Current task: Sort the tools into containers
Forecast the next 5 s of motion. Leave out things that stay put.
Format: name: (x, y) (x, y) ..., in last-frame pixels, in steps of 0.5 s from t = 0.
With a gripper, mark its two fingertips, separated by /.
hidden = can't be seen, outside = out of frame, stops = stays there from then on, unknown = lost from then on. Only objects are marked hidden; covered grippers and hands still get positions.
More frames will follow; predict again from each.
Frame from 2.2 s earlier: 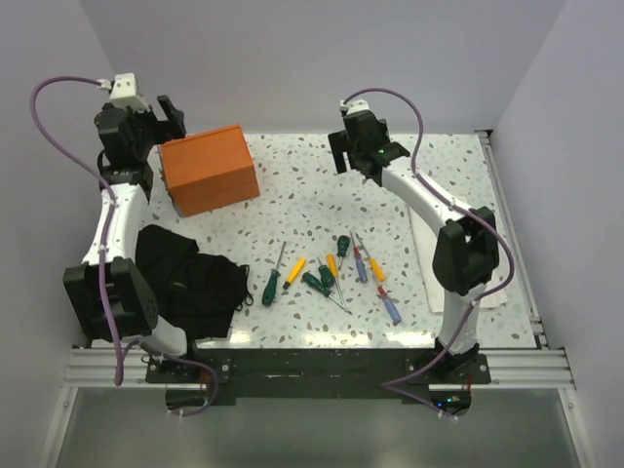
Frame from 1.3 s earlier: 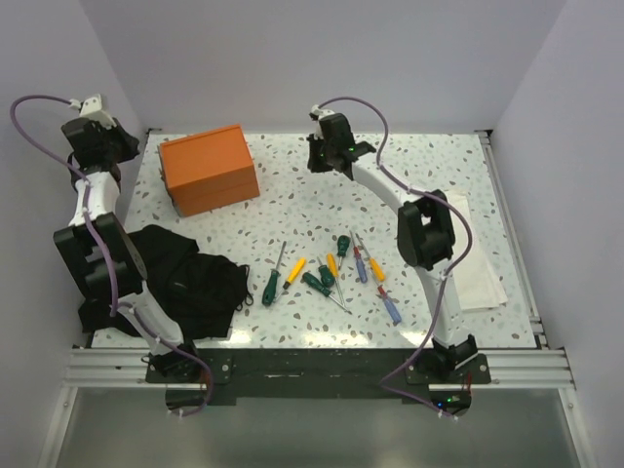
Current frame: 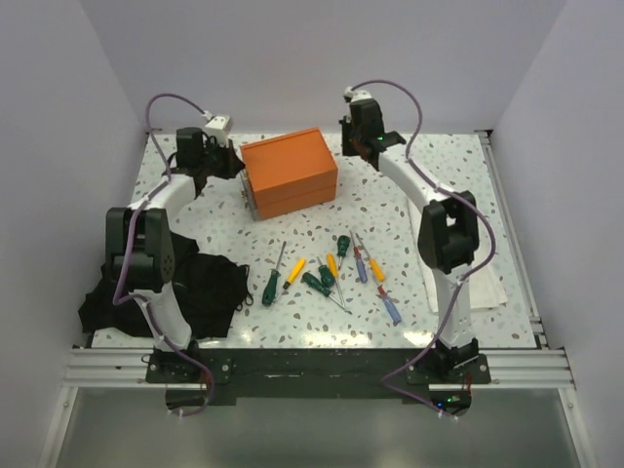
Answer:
orange box: (290, 174) (327, 171) (335, 169) stops
clear plastic drawer: (270, 187) (308, 184) (315, 181) (315, 181) (316, 181) (302, 182) (282, 185) (276, 186) stops
robot's left gripper: (245, 166)/(245, 166) (288, 167)/(288, 167) (256, 159)/(274, 159) (268, 178)/(288, 177) (273, 185)/(292, 184) (267, 185)/(288, 183) (223, 195)/(245, 190) (226, 151)/(252, 151) (221, 158)/(247, 157) (212, 173)/(239, 171) (204, 176)/(232, 173)
robot's right gripper: (346, 145)/(346, 145) (343, 136)/(343, 136) (329, 159)/(339, 157) (326, 162)/(341, 158) (326, 162)/(342, 158) (342, 156)/(360, 152) (346, 154)/(364, 150) (342, 163)/(363, 154) (344, 236)/(352, 217) (339, 249)/(348, 235) (341, 237)/(354, 226)

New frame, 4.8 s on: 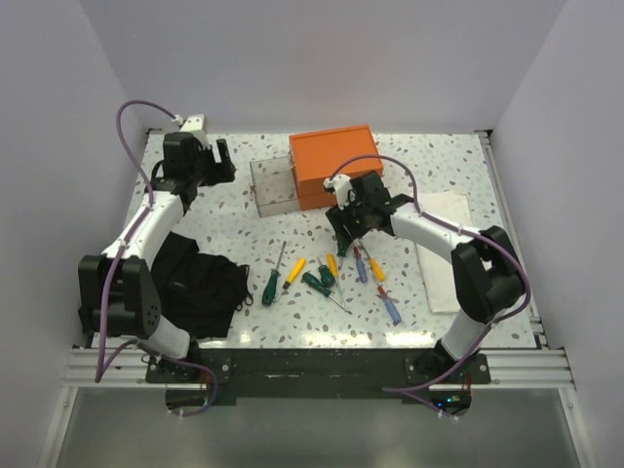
blue and red screwdriver: (359, 261) (359, 261) (359, 261) (354, 251) (327, 226) (301, 200) (279, 180) (280, 184) stops
robot's left gripper: (206, 171)/(234, 168) (203, 177)/(231, 174) (203, 177)/(231, 175) (201, 177)/(229, 175) (199, 177)/(227, 175) (196, 177)/(225, 175) (197, 178)/(225, 175) (200, 178)/(228, 175) (201, 180)/(229, 177) stops
robot's right gripper: (337, 238)/(351, 227) (353, 247)/(362, 239) (354, 260)/(360, 254) (348, 247)/(350, 245) (279, 163)/(281, 160) (267, 170)/(270, 168) (270, 169)/(273, 166) (271, 179)/(281, 168) (350, 232)/(360, 220) (372, 259)/(379, 252) (373, 266)/(380, 259)

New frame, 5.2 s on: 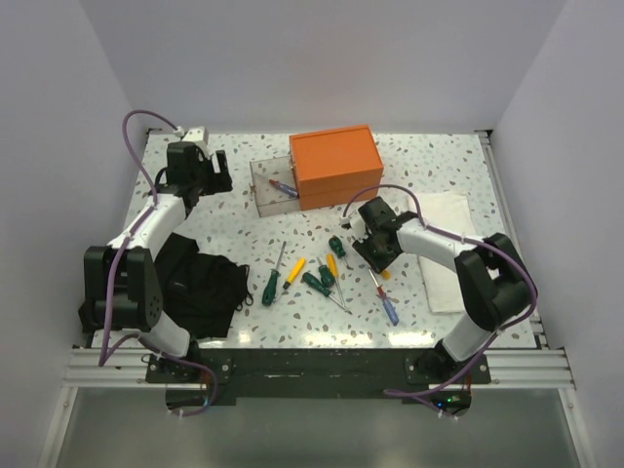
yellow screwdriver: (373, 260) (356, 242) (304, 198) (261, 174) hidden hidden (279, 194) stops
blue and red screwdriver: (386, 300) (386, 300) (387, 299) (387, 299) (387, 299) (387, 299) (387, 299) (387, 299) (352, 260) (291, 186) (277, 180)
robot's left gripper: (203, 183)/(230, 180) (205, 179)/(232, 176) (206, 173)/(232, 169) (202, 173)/(229, 169) (203, 174)/(230, 170) (198, 177)/(226, 178) (181, 177)/(211, 179) (171, 179)/(203, 179) (171, 175)/(204, 174) (168, 170)/(199, 167) (166, 176)/(197, 172)
robot's right gripper: (375, 270)/(380, 264) (374, 260)/(375, 259) (306, 193)/(307, 191) (274, 183)/(276, 182) (273, 189)/(285, 180) (362, 250)/(373, 236) (375, 289)/(388, 275) (377, 299)/(386, 291) (377, 294)/(379, 292) (283, 180)/(286, 177) (270, 175)/(273, 171)

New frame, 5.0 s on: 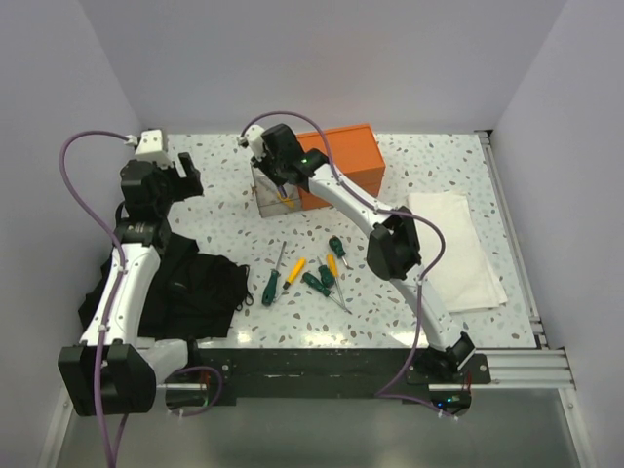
blue and red screwdriver: (277, 180) hidden (274, 196) (273, 196) (273, 196) (273, 196) (273, 196) (273, 196) (273, 196) hidden hidden
yellow screwdriver: (292, 276) (292, 276) (292, 276) (292, 276) (292, 276) (293, 277) (294, 279) hidden hidden (290, 243) (274, 201)
long green screwdriver: (323, 290) (323, 290) (323, 290) (323, 290) (323, 290) (326, 290) (329, 289) (329, 289) (331, 297) (351, 353) (356, 357)
stubby green screwdriver: (326, 274) (326, 274) (326, 274) (326, 274) (326, 274) hidden (333, 273) (334, 272) (335, 272) (343, 274) (343, 274)
yellow screwdriver: (335, 275) (335, 275) (335, 275) (335, 275) (335, 275) (341, 275) (346, 276) (347, 276) (347, 275) (350, 269) (350, 269)
robot's left gripper: (166, 176)/(197, 172) (161, 187)/(191, 181) (164, 187)/(193, 181) (169, 189)/(196, 182) (169, 193)/(196, 186) (163, 196)/(190, 188) (162, 196)/(188, 188) (154, 198)/(180, 188) (155, 201)/(180, 191) (160, 203)/(183, 192) (160, 202)/(184, 192)
robot's right gripper: (270, 175)/(273, 171) (272, 194)/(279, 181) (288, 190)/(300, 172) (331, 258)/(342, 248) (317, 270)/(327, 261) (306, 295)/(313, 284) (298, 282)/(306, 264) (293, 289)/(290, 271) (305, 290)/(301, 280) (284, 245)/(284, 242) (257, 190)/(259, 187)

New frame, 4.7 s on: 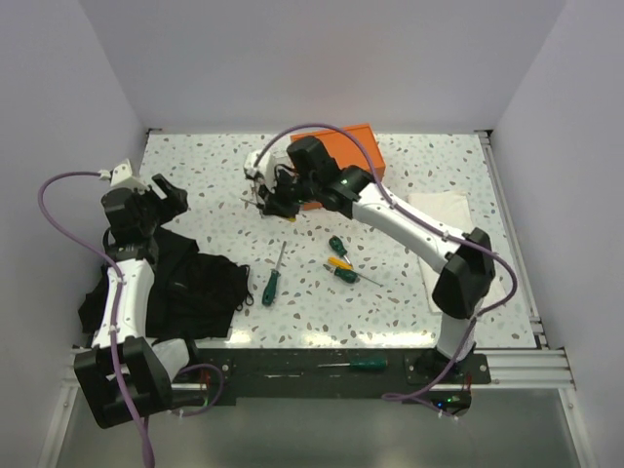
yellow screwdriver: (272, 211) (275, 197) (278, 190) (279, 193) (281, 195) (281, 195) (281, 195) (281, 195) (281, 198) (282, 199) hidden
long green screwdriver: (358, 365) (355, 353) (351, 339) (347, 330) (343, 324) (347, 332) (347, 325) (324, 276) (293, 214) (276, 181) hidden
robot's right gripper: (266, 210)/(266, 207) (263, 187)/(265, 185) (270, 177)/(273, 174) (293, 218)/(300, 200) (358, 305)/(346, 287) (360, 319)/(344, 303) (359, 327)/(350, 318) (320, 271)/(317, 265) (271, 200)/(276, 196) (280, 190)/(286, 186) (273, 195)/(286, 186)

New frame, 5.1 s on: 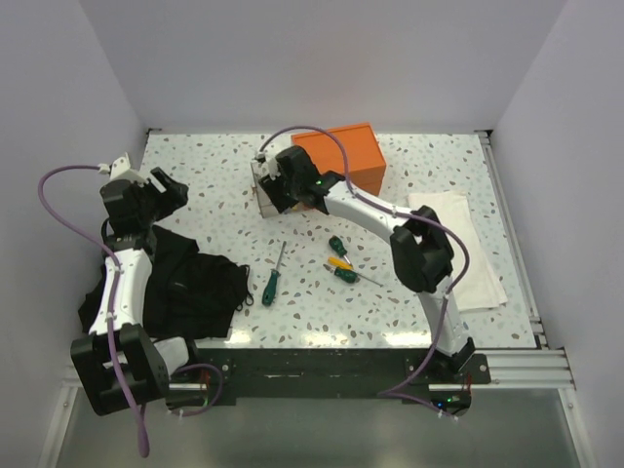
long green screwdriver: (273, 278) (273, 278) (273, 278) (274, 278) (278, 276) (269, 221) (265, 167) (274, 166) (283, 176) (284, 186) (283, 185)
robot's left gripper: (163, 198)/(185, 187) (166, 203)/(187, 192) (240, 232)/(259, 233) (267, 278)/(282, 282) (277, 278)/(281, 279) (281, 251)/(285, 253) (266, 170)/(270, 168) (274, 169)/(277, 165) (278, 181)/(288, 170) (259, 159)/(267, 151) (256, 144)/(256, 144)
robot's right gripper: (272, 203)/(285, 192) (268, 272)/(261, 255) (297, 239)/(300, 220) (344, 214)/(362, 196) (354, 206)/(374, 191) (359, 203)/(380, 188) (359, 198)/(380, 183) (361, 199)/(382, 184) (360, 199)/(381, 185) (358, 196)/(378, 183) (357, 206)/(375, 190)

